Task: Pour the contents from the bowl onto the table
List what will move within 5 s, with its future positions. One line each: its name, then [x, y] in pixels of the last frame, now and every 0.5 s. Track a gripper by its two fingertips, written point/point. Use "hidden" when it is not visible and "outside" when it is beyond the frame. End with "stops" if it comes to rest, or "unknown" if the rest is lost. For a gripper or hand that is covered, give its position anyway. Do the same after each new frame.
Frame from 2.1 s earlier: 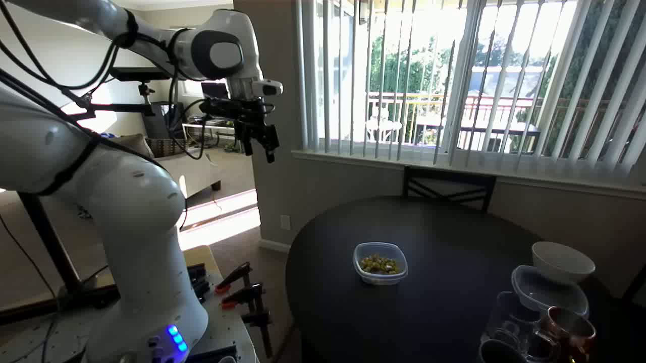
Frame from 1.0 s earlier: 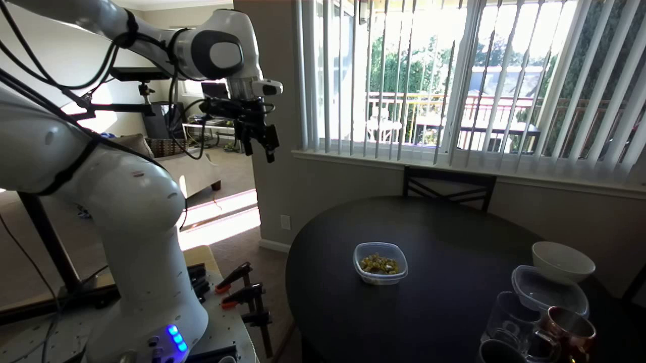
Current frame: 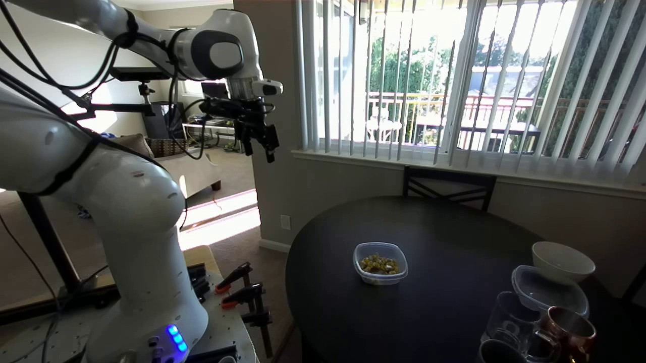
gripper: [271, 162]/[251, 156] [271, 162]/[251, 156] [271, 162]/[251, 156] [271, 162]/[251, 156] [271, 162]/[251, 156] [271, 162]/[251, 156] [271, 162]/[251, 156] [285, 150]/[267, 143] [308, 161]/[291, 154] [331, 169]/[318, 166] [331, 166]/[317, 163]

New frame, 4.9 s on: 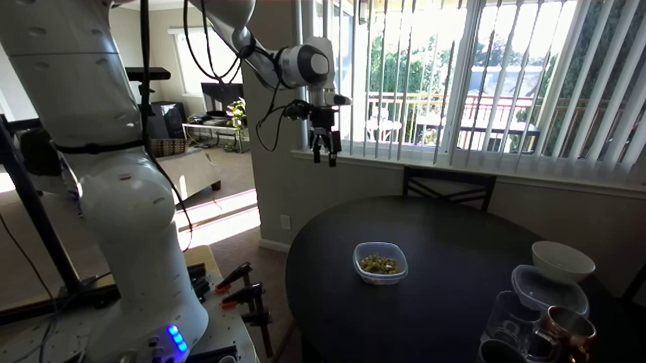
gripper: [332, 167]/[318, 164] [349, 184]/[327, 184] [365, 223]/[339, 223] [368, 247]/[341, 246] [368, 257]/[340, 255] [370, 256]/[342, 255] [370, 267]/[343, 265] [375, 276]/[349, 277] [369, 277]/[344, 282] [365, 271]/[340, 276] [359, 275]/[346, 278]

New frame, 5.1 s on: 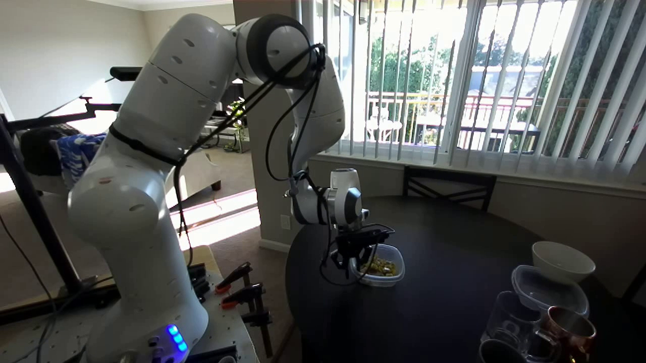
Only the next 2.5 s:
clear plastic bowl: [378, 265] [376, 264] [355, 253] [343, 246] [334, 240] [328, 234]
yellow food pieces: [378, 267] [376, 266] [352, 254] [340, 250] [337, 251] [348, 269]
gripper: [358, 275]/[347, 278] [356, 274]/[353, 274] [335, 254]/[333, 254] [330, 241]/[329, 240] [327, 229]/[327, 228] [329, 216]/[329, 214]

